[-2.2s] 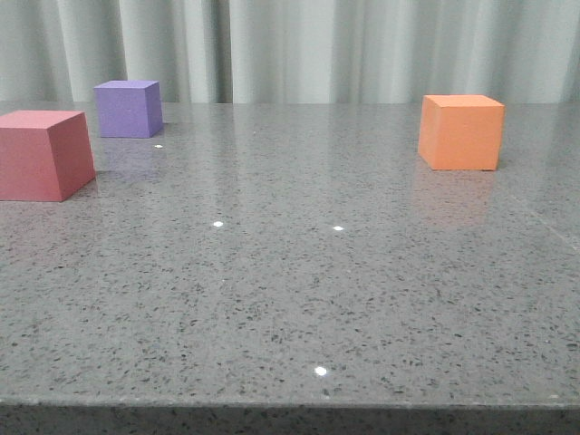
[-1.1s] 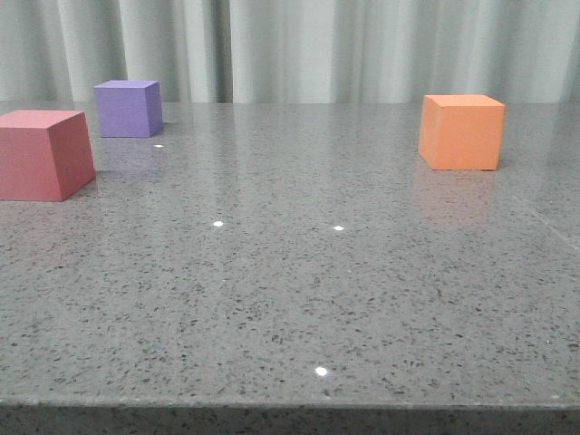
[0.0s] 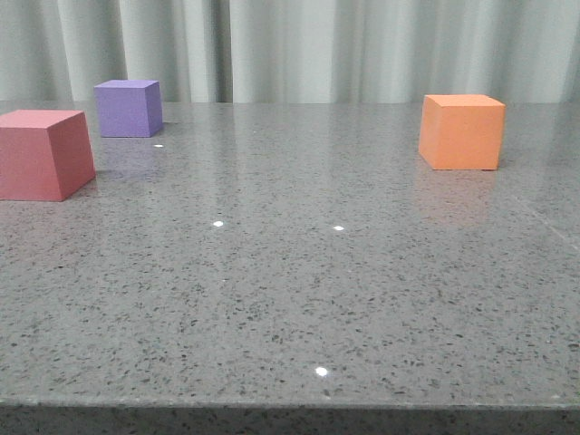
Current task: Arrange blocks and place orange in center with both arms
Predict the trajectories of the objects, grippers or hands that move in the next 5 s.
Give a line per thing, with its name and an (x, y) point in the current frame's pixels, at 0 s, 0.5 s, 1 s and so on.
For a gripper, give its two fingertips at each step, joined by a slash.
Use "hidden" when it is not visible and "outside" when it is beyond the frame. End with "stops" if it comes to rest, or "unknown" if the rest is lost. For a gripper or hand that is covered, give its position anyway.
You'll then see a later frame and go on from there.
orange block: (462, 130) (462, 130) (462, 130) (464, 131) (409, 82) (312, 91) (249, 116) (248, 129) stops
robot's right gripper: outside outside (450, 57)/(509, 66) (441, 109)/(489, 115) (400, 62)/(447, 71) (274, 56)/(322, 68) (233, 104)/(281, 110) (226, 103)/(284, 111) (253, 1)/(315, 7) outside outside

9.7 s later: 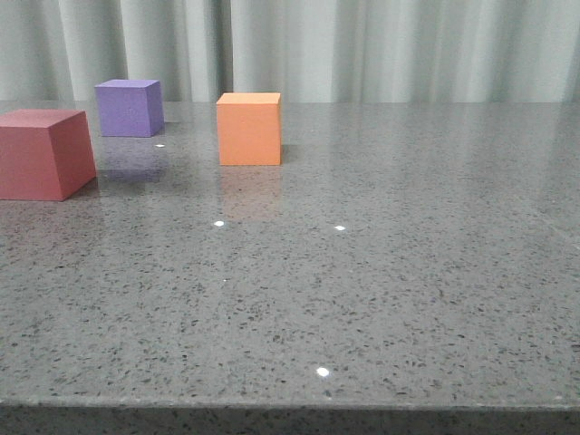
orange block: (248, 129) (248, 129) (248, 129) (248, 129) (232, 112) (161, 29) (82, 63) (73, 92) (82, 98) (88, 115) (92, 124)
robot's left gripper: outside (203, 0)/outside (218, 48)/(284, 44) (219, 104)/(281, 104) (229, 109)/(268, 109) outside (66, 44)/(109, 45) (54, 76)/(96, 75) (66, 86)/(106, 85) (73, 110)/(112, 109) (61, 98)/(125, 95)

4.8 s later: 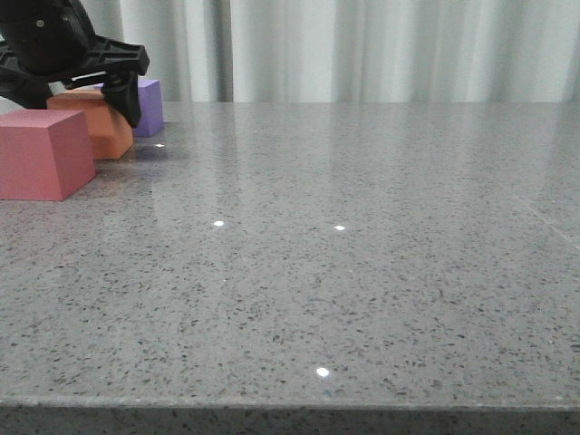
robot's left gripper: (66, 112)/(121, 110) (20, 3)/outside outside outside outside outside outside outside outside stops

